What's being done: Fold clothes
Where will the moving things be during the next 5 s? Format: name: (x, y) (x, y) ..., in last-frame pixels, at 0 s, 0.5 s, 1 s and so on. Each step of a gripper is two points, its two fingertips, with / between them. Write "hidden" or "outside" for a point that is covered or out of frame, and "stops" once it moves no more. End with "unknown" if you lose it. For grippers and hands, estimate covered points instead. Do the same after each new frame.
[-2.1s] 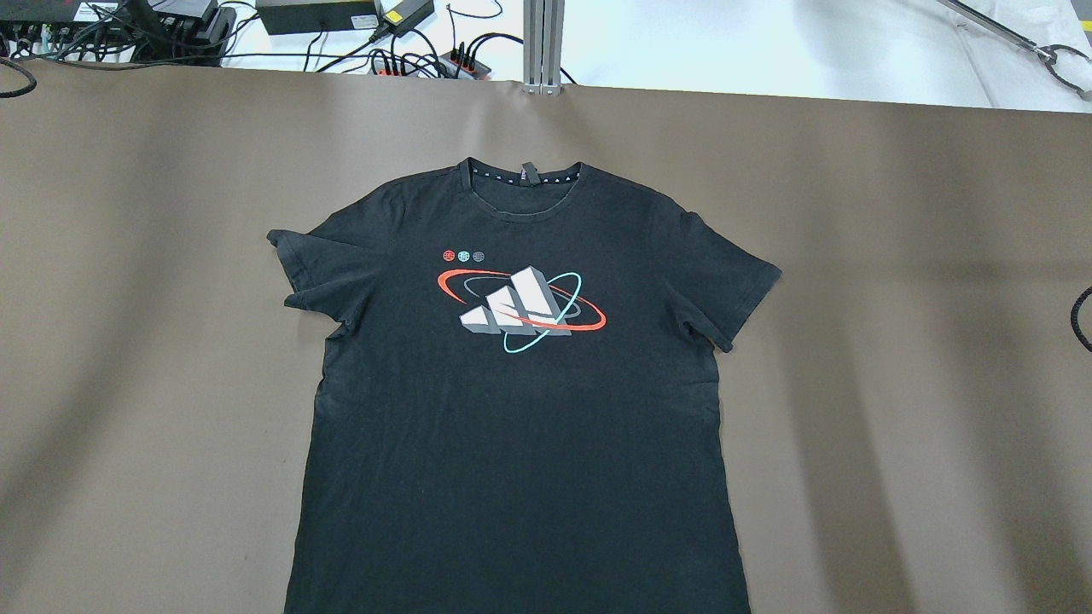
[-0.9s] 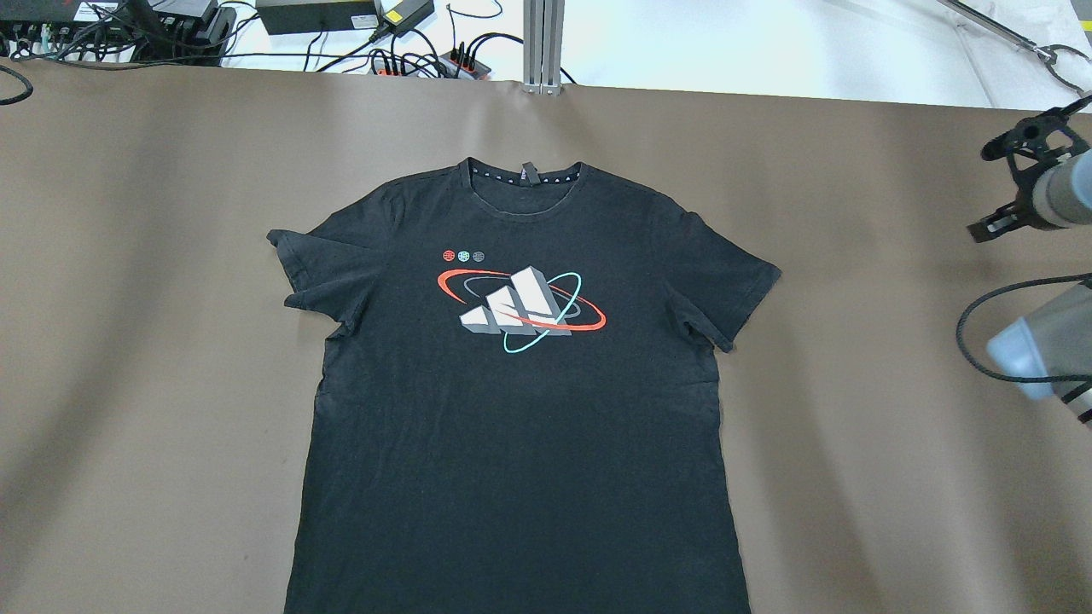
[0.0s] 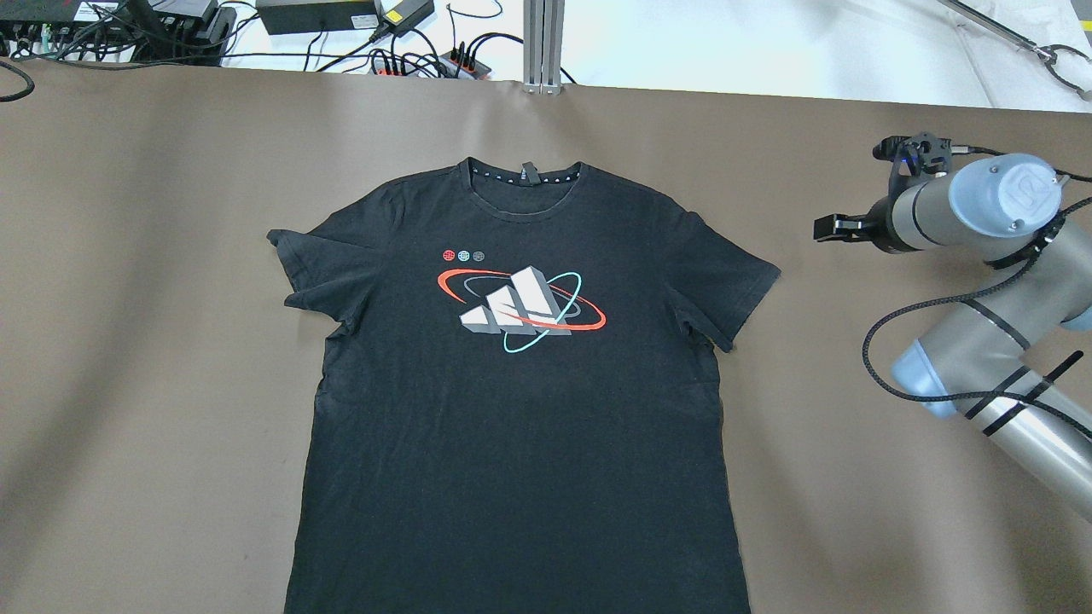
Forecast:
robot's left gripper: outside outside outside outside outside outside outside outside outside outside/(15, 110) outside/(18, 108)
robot's right gripper: (786, 253)/(832, 262) (762, 255)/(800, 267) (757, 266)/(791, 277) (762, 276)/(789, 284) (763, 277)/(767, 278) (734, 261)/(738, 262) (661, 258)/(665, 259) (643, 253)/(648, 254) (628, 259)/(665, 265) (637, 280)/(689, 290) (642, 306)/(693, 317)

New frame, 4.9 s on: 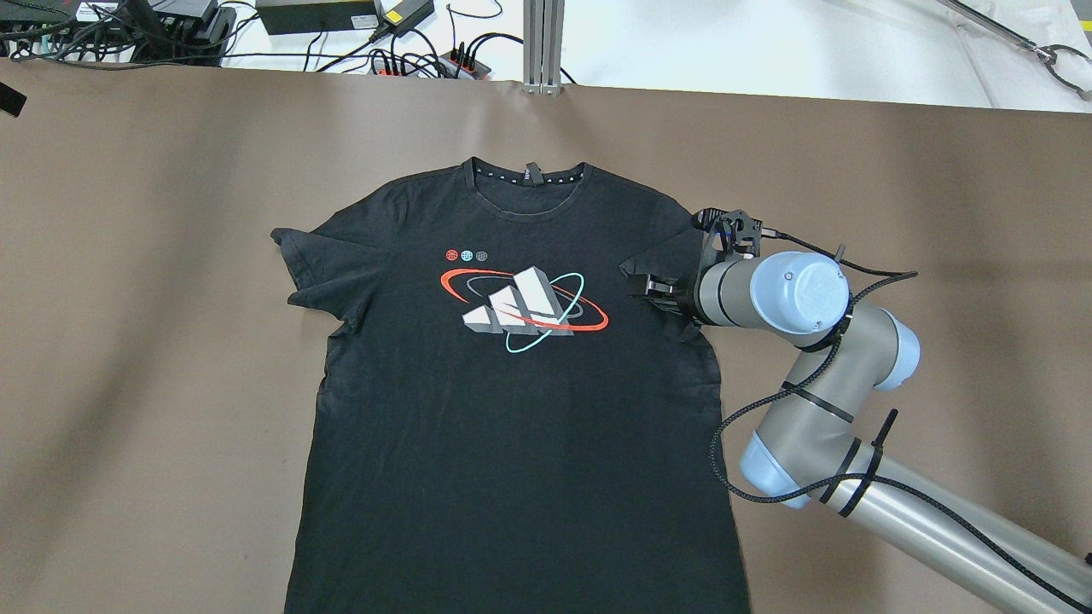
robot's left gripper: outside/(18, 109) outside/(21, 105) outside/(47, 84) (118, 94)/(183, 106) (217, 167)/(270, 170) (249, 208)/(294, 211) (267, 233)/(288, 234) (275, 245)/(294, 247) (288, 228)/(289, 228) (295, 188)/(295, 188) (378, 212)/(378, 212)
robot's right gripper: (637, 294)/(688, 306) (629, 343)/(678, 354) (648, 347)/(699, 360) (673, 317)/(725, 330) (674, 300)/(727, 313) stops

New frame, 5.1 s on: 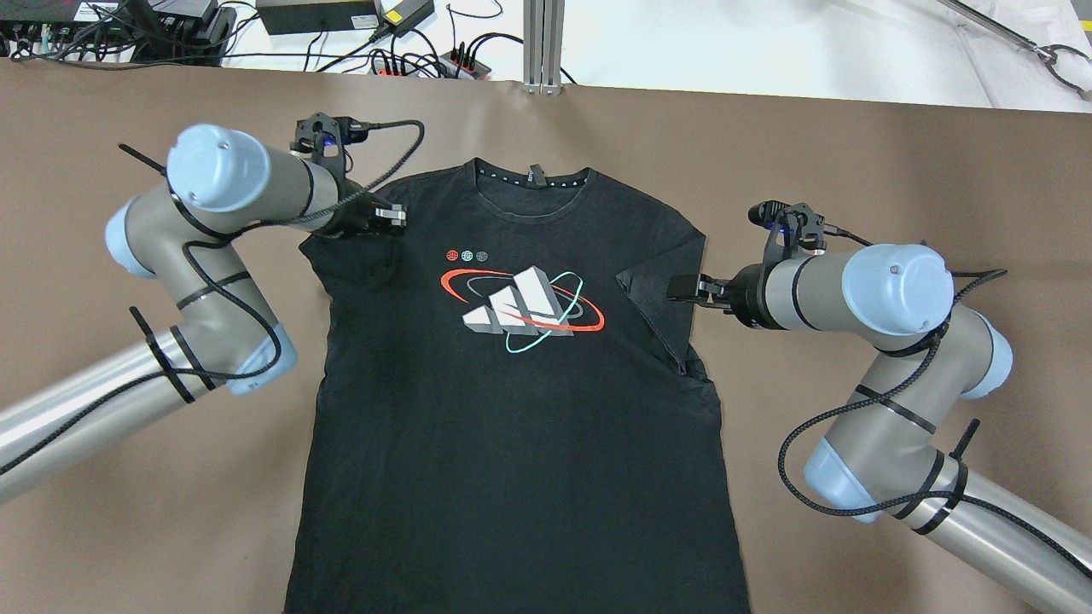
robot's left gripper: (399, 226)/(399, 226) (456, 244)/(456, 244) (475, 243)/(475, 243) (454, 239)/(477, 236) (371, 322)/(427, 306) (355, 386)/(412, 367) (353, 403)/(412, 384) (352, 404)/(411, 385) (351, 405)/(410, 386) (348, 405)/(407, 386) (332, 426)/(390, 404)
robot's right gripper: (670, 294)/(723, 307) (672, 298)/(724, 311) (672, 300)/(724, 313) (670, 299)/(722, 313) (643, 339)/(697, 363) (686, 460)/(740, 492) (724, 587)/(771, 612) outside outside outside outside

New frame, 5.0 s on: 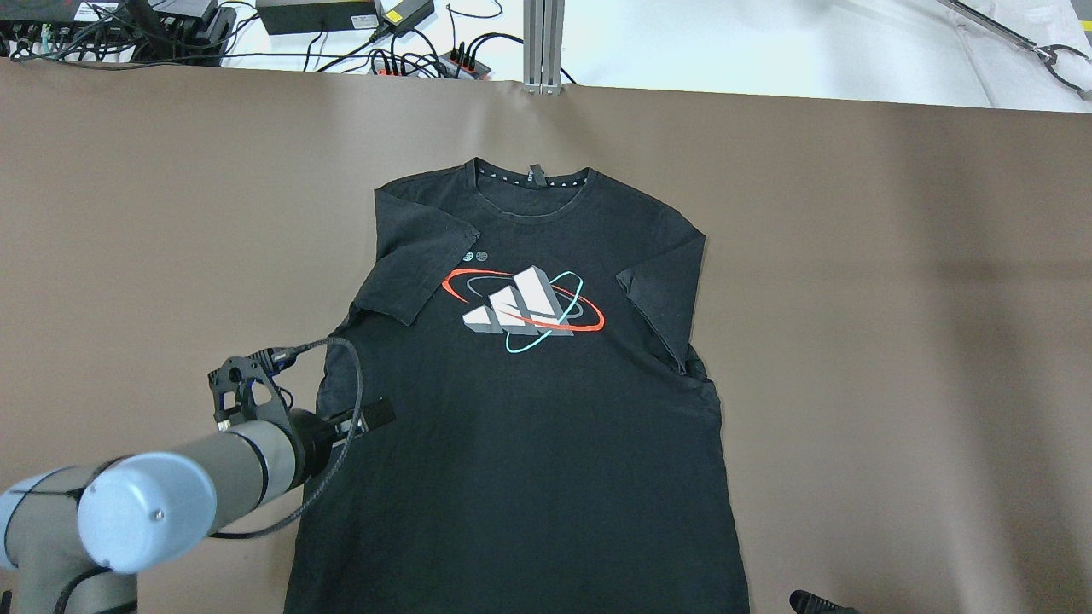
black t-shirt: (520, 408) (520, 408) (520, 408) (520, 408) (520, 408) (518, 409) (520, 414) (526, 422) (534, 424) (541, 405) (548, 366)
robot's left gripper: (332, 424)/(391, 402) (298, 557)/(356, 537) outside outside outside outside outside outside outside (300, 516)/(301, 515) (302, 370)/(303, 370)
robot's right gripper: outside outside outside outside outside outside outside outside outside (753, 548)/(754, 548) (788, 380)/(789, 380)

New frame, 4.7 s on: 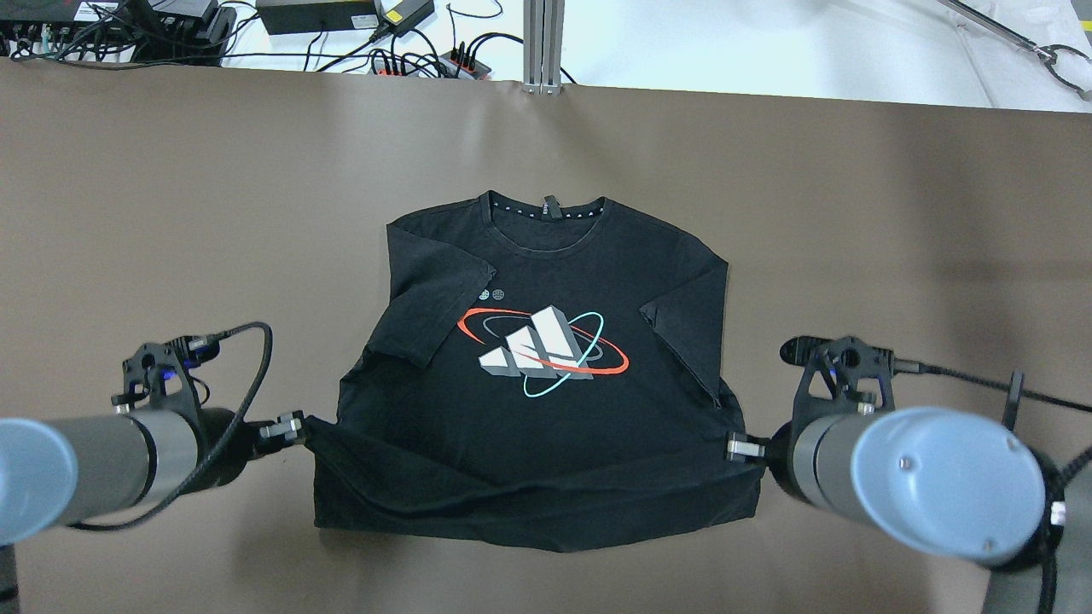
black t-shirt: (544, 385) (551, 347) (556, 333) (558, 319) (560, 306) stops
robot's left gripper: (308, 433)/(308, 433) (306, 333)/(306, 333) (340, 279)/(340, 279) (375, 216)/(375, 216) (379, 214)/(383, 213) (371, 210)/(384, 205) (366, 207)/(386, 198) (359, 204)/(382, 194) (352, 205)/(376, 194) (354, 203)/(378, 192) (360, 201)/(384, 190)
robot's right gripper: (764, 455)/(765, 455) (800, 332)/(802, 332) (787, 281)/(788, 281) (764, 242)/(765, 242) (755, 230)/(755, 231) (730, 218)/(756, 223) (721, 288)/(756, 300) (728, 360)/(764, 374) (737, 378)/(773, 391) (736, 385)/(765, 396) (740, 390)/(758, 397)

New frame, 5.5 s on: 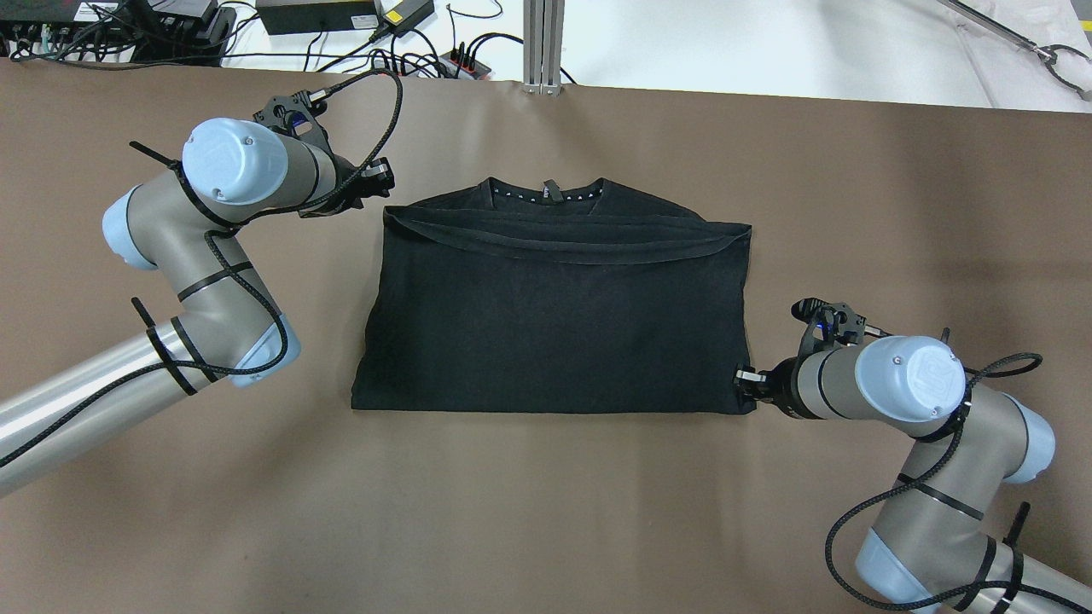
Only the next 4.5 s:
black t-shirt: (558, 305) (562, 314) (569, 381) (575, 438) (575, 438) (575, 438) (575, 438) (575, 438) (575, 437) (553, 411)
robot's left gripper: (363, 201)/(387, 190) (366, 202)/(390, 191) (371, 202)/(395, 191) (373, 203)/(398, 191) (350, 287)/(378, 272) (346, 371)/(376, 354) (349, 388)/(378, 373) (352, 385)/(369, 377) (358, 360)/(359, 360) (362, 265)/(363, 265)
robot's right gripper: (747, 394)/(748, 394) (764, 435)/(764, 436) (693, 600)/(694, 600) (650, 562)/(684, 579) (641, 485)/(697, 515) (653, 449)/(706, 480) (660, 440)/(712, 471) stops

